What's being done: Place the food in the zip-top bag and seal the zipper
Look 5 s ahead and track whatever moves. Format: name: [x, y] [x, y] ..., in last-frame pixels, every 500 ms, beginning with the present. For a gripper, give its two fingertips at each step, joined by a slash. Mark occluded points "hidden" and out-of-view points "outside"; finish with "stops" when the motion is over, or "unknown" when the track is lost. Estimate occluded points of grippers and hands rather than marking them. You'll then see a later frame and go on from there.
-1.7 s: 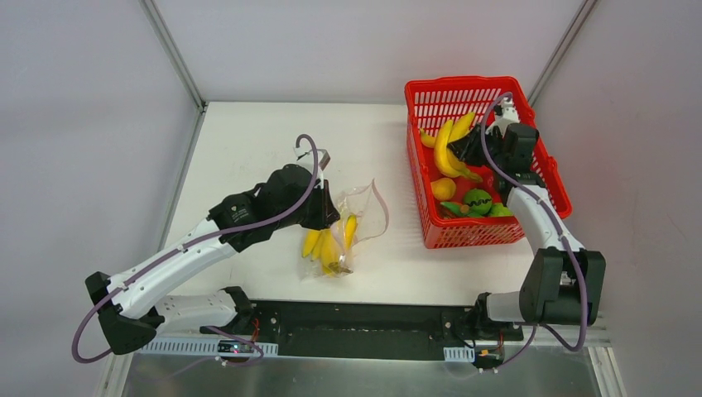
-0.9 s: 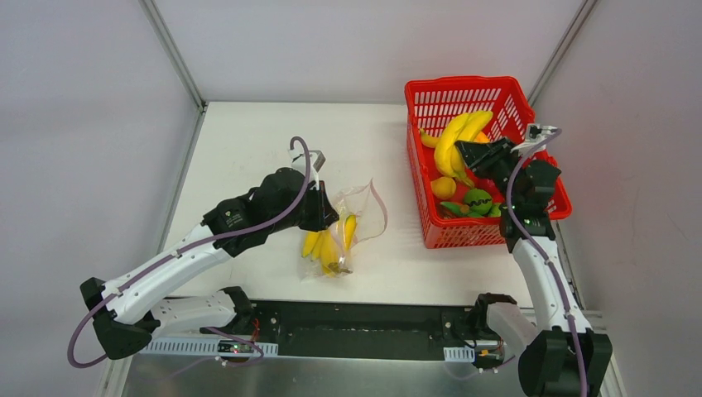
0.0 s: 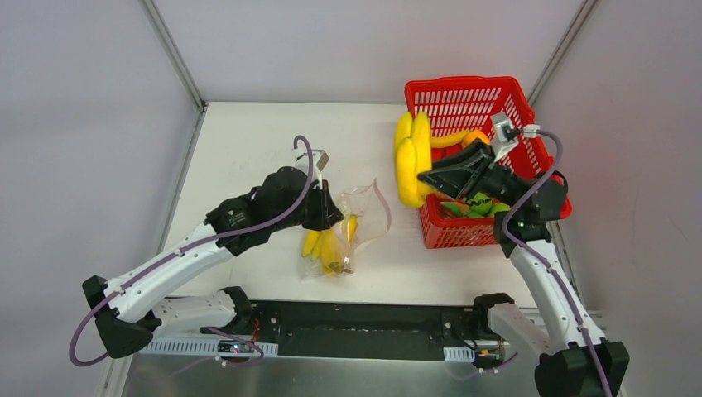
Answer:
clear zip-top bag: [343, 229] [343, 229] [341, 229] [335, 226] [332, 225] [331, 225] [331, 226] [328, 228] [325, 228] [320, 229] [318, 226]
large yellow banana bunch: [414, 159] [369, 194] [343, 214] [335, 208] [333, 193] [328, 198] [331, 203] [335, 214] [330, 223] [322, 223] [321, 221]
small yellow banana bunch: [329, 245] [328, 245] [327, 245] [323, 243] [321, 242] [319, 241] [318, 241] [312, 243] [304, 244] [297, 242] [303, 242]
small striped watermelon: [477, 201] [477, 201] [477, 201] [477, 201] [475, 198] [472, 192] [469, 190] [469, 190] [469, 190] hidden [468, 190]
robot's left gripper: [343, 215]/[343, 215] [341, 215]/[341, 215] [336, 214]/[336, 214] [330, 212]/[330, 212] [327, 211]/[327, 211] [322, 211]/[322, 211] [320, 213]/[320, 213] [321, 211]/[321, 211] [317, 207]/[317, 207] [307, 205]/[307, 205] [301, 205]/[301, 205]
robot's right gripper: [418, 173]/[418, 168] [379, 213]/[376, 206] [358, 229]/[355, 221] [347, 221]/[344, 214] [344, 210]/[343, 201] [339, 213]/[339, 205] [338, 218]/[338, 208] [341, 231]/[341, 201] [351, 223]/[356, 196] [356, 213]/[372, 206] [360, 222]/[360, 222]

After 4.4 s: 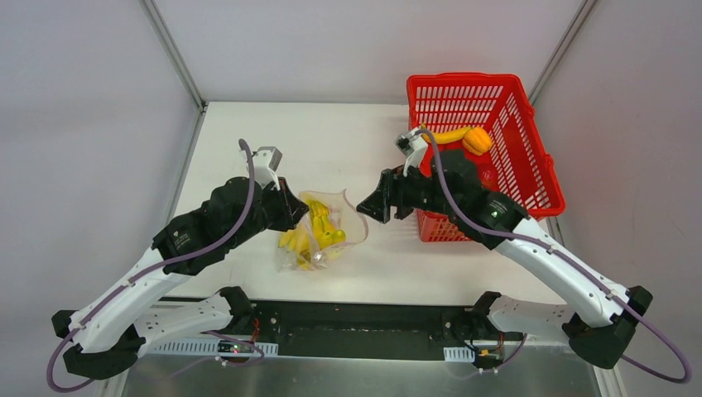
clear zip-top bag: [320, 229] [319, 228] [306, 217] [296, 214] [306, 219] [311, 222] stops
large yellow banana bunch: [322, 223] [322, 222] [306, 218] [294, 219] [303, 222] [305, 222] stops
small yellow banana bunch: [297, 242] [300, 242] [300, 240] [282, 237] [285, 238] stops
robot's left gripper: [307, 206]/[307, 206] [304, 205]/[304, 205] [270, 196]/[270, 196] [277, 199]/[277, 199] [305, 205]/[305, 205] [307, 206]/[307, 206] stops
robot's right gripper: [358, 208]/[373, 200] [361, 225]/[362, 224] [308, 180]/[308, 180] [322, 199]/[322, 199] [343, 205]/[353, 199] [385, 175]/[412, 165] [456, 160]/[487, 167] [439, 192]/[465, 194] [442, 205]/[459, 200] [452, 193]/[456, 192] [436, 201]/[452, 194]

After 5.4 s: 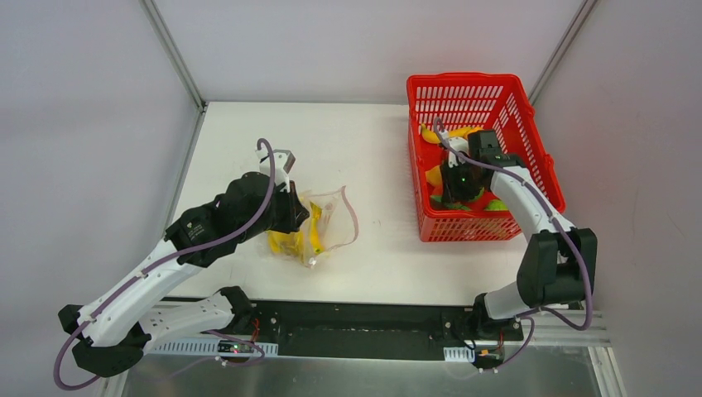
brown longan bunch: [454, 203] [457, 203] [458, 203] [460, 201] [466, 196] [463, 193] [454, 192] [452, 192] [455, 190] [451, 187] [420, 186]
robot's right gripper: [443, 200]/[447, 198] [448, 186]/[459, 183] [442, 205]/[458, 201] [446, 208]/[447, 208] [457, 192]/[458, 192] [458, 182]/[460, 182] [445, 173]/[464, 173] [437, 174]/[455, 172] [441, 174]/[441, 174] [455, 157]/[455, 157] [445, 132]/[445, 132]

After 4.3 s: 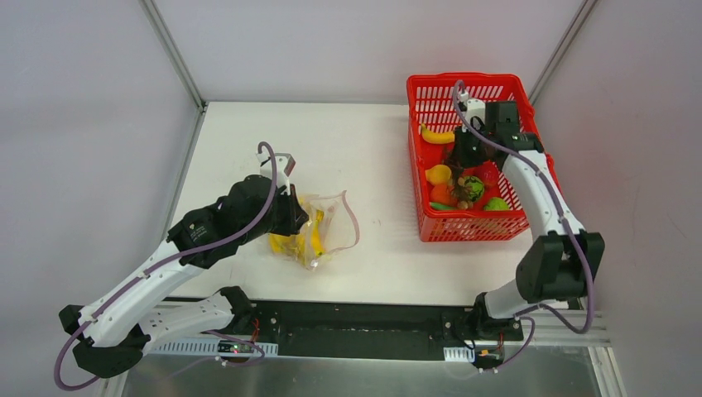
brown longan bunch: [461, 188] [431, 186] [395, 194] [349, 221] [332, 219] [321, 223] stops
robot's right gripper: [451, 161]/[451, 161] [454, 134]/[454, 134] [386, 173]/[386, 173] [330, 205]/[330, 205] [317, 198]/[317, 198] [310, 204]/[311, 202] [313, 224]/[316, 209] [334, 223]/[339, 199] [384, 159]/[412, 150] [453, 146]/[478, 156] [445, 181]/[469, 186]

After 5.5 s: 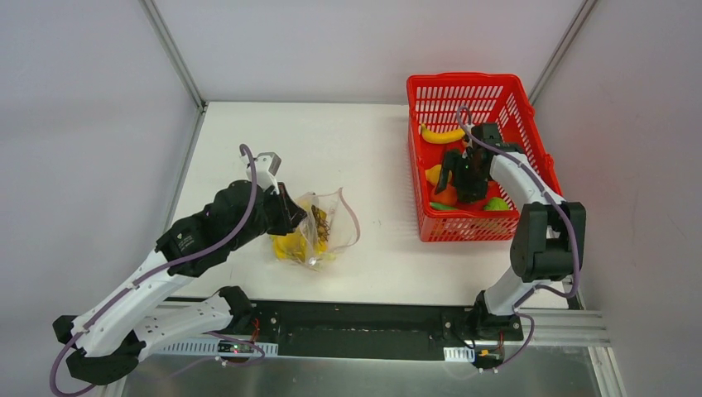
round orange: [444, 194] [444, 193] [444, 186] [443, 177] [446, 179] [451, 184] [449, 187] [446, 190] [445, 192] [445, 168] [409, 173]
robot's right gripper: [437, 192]/[461, 199] [427, 193]/[452, 200] [431, 195]/[450, 201] [442, 167]/[460, 173] [442, 157]/[460, 161] [438, 180]/[465, 187] [436, 172]/[461, 179] [434, 184]/[459, 191] [434, 189]/[455, 194] [440, 160]/[462, 167] [399, 176]/[408, 170]

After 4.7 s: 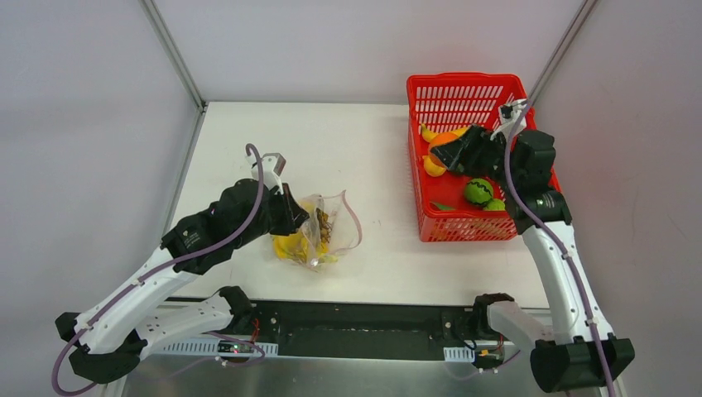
brown longan bunch: [324, 226] [324, 227] [322, 226] [313, 219] [309, 216] [310, 216] [311, 217] stops
round orange: [444, 148] [383, 190] [343, 217] [320, 225] [312, 231] [314, 231] stops
robot's left gripper: [308, 213]/[308, 213] [311, 212]/[311, 212] [311, 213]/[311, 213] [301, 210]/[301, 210] [295, 206]/[295, 206] [297, 206]/[297, 206] [297, 208]/[297, 208] stops
robot's right gripper: [433, 149]/[451, 153] [376, 204]/[382, 192] [336, 229]/[347, 213] [312, 235]/[329, 211] [322, 228]/[339, 201] [431, 146]/[459, 146] [463, 163]/[493, 173] [464, 175]/[492, 183] [463, 180]/[492, 188] [459, 185]/[486, 193] [457, 183]/[482, 191]

